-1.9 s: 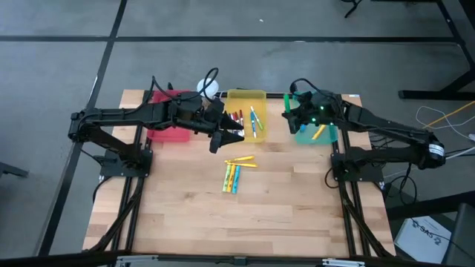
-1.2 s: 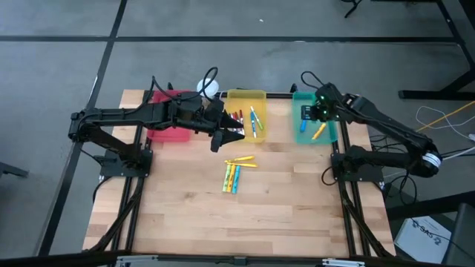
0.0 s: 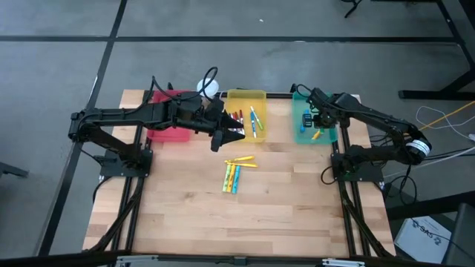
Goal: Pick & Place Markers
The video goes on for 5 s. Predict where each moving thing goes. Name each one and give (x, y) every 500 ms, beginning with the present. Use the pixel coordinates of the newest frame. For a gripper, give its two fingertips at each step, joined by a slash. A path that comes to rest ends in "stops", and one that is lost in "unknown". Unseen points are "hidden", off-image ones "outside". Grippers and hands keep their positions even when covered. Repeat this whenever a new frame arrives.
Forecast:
dark green marker: (312, 119) (306, 121) stops
robot's left gripper: (244, 126)/(245, 136) (244, 126)/(245, 136) (244, 127)/(245, 137) (243, 135)/(243, 146) (234, 138)/(237, 148) (233, 150)/(240, 158) (224, 161)/(234, 165) (223, 173)/(233, 177) (219, 176)/(230, 180) (217, 170)/(227, 175) (219, 168)/(230, 173)
robot's right gripper: (319, 126)/(322, 125) (318, 125)/(323, 125) (304, 126)/(309, 126) (293, 127)/(295, 125) (292, 130)/(292, 127) stops

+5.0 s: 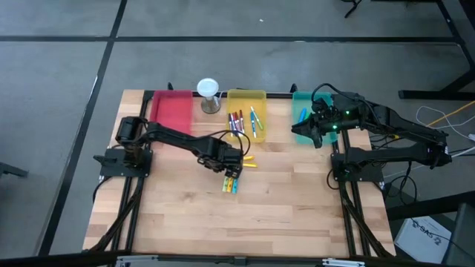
light green marker: (226, 178) (226, 178) (226, 178) (224, 178) (222, 179) (221, 181) (220, 182) (233, 166) (247, 149) (258, 135) (258, 132)
robot's left gripper: (219, 168)/(230, 173) (221, 170)/(231, 175) (221, 168)/(231, 173) (220, 169)/(230, 173) (220, 171)/(227, 174) (223, 174)/(225, 175) (225, 174)/(227, 175) (238, 155)/(240, 156) (258, 129)/(259, 131) (260, 125)/(260, 127) (260, 123)/(260, 126)
robot's right gripper: (291, 130)/(292, 128) (291, 130)/(292, 128) (291, 130)/(292, 128) (291, 130)/(292, 128) (291, 130)/(292, 127) (291, 129)/(292, 126) (291, 129)/(292, 126) (291, 129)/(292, 126) (290, 127)/(290, 124) (280, 131)/(279, 128) (264, 138)/(261, 130)

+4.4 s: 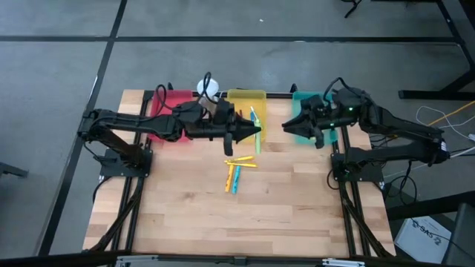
light green marker: (258, 136) (258, 133) (258, 130) (258, 128) (258, 128) (259, 129) (261, 130) (273, 127) (292, 122) (300, 107) hidden
robot's left gripper: (260, 125)/(260, 127) (260, 124)/(260, 126) (260, 118)/(260, 121) (260, 117)/(260, 119) (260, 117)/(260, 119) (260, 118)/(260, 120) (259, 118)/(259, 127) (238, 110)/(240, 122) stops
robot's right gripper: (283, 130)/(282, 127) (266, 138)/(264, 131) (257, 139)/(255, 130) (252, 137)/(249, 129) (249, 136)/(248, 130) (248, 135)/(248, 133) (250, 136)/(249, 134) (264, 132)/(264, 130) (286, 128)/(287, 126) (294, 108)/(296, 107) (305, 120)/(308, 120)

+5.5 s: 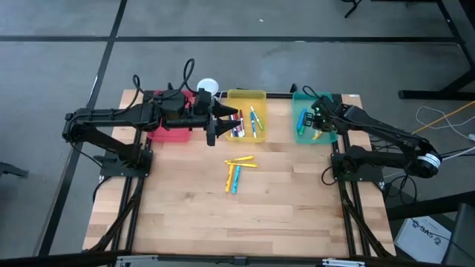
robot's left gripper: (238, 111)/(240, 122) (238, 111)/(240, 122) (238, 114)/(240, 125) (242, 136)/(246, 145) (239, 154)/(247, 160) (229, 170)/(240, 173) (221, 176)/(231, 179) (228, 173)/(234, 176) (229, 174)/(234, 176) (225, 177)/(230, 180) (226, 178)/(228, 179)
robot's right gripper: (315, 125)/(318, 125) (311, 122)/(319, 125) (292, 121)/(300, 124) (273, 121)/(276, 122) (284, 114)/(283, 114) (283, 120)/(284, 120) stops

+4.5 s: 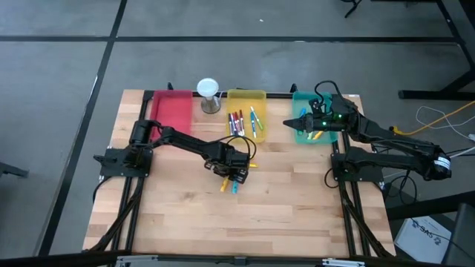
orange marker: (226, 178) (226, 175) (233, 168) (247, 148) (261, 128) (264, 125) (264, 127) (264, 126) (275, 124) (291, 120) (308, 115)
robot's left gripper: (225, 177)/(230, 180) (226, 178)/(228, 179) (235, 163)/(237, 164) (258, 137)/(259, 139) (267, 121)/(267, 123) (267, 121)/(267, 123) (267, 123)/(267, 125) (267, 121)/(268, 125) (261, 115)/(262, 123) (254, 123)/(256, 130) (247, 126)/(250, 132)
robot's right gripper: (283, 122)/(284, 122) (283, 122)/(284, 122) (284, 120)/(284, 118) (286, 119)/(284, 115) (281, 124)/(278, 118) (270, 130)/(268, 122) (257, 133)/(255, 124) (256, 132)/(256, 130) (261, 132)/(261, 130) (285, 123)/(285, 122) (302, 119)/(304, 118)

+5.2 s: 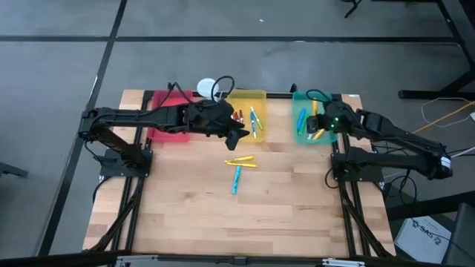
orange marker: (314, 114) (316, 116) (306, 118) (299, 120) stops
robot's left gripper: (245, 126)/(249, 133) (245, 127)/(250, 133) (245, 127)/(250, 133) (245, 128)/(250, 135) (242, 139)/(247, 145) (241, 148)/(247, 151) (256, 158)/(261, 160) (253, 169)/(259, 170) (243, 178)/(251, 179) (230, 176)/(238, 177) (234, 180)/(242, 182)
robot's right gripper: (309, 117)/(312, 116) (319, 113)/(321, 113) (318, 112)/(326, 112) (313, 114)/(323, 113) (294, 119)/(300, 118) (293, 118)/(297, 116) (295, 118)/(299, 116) stops

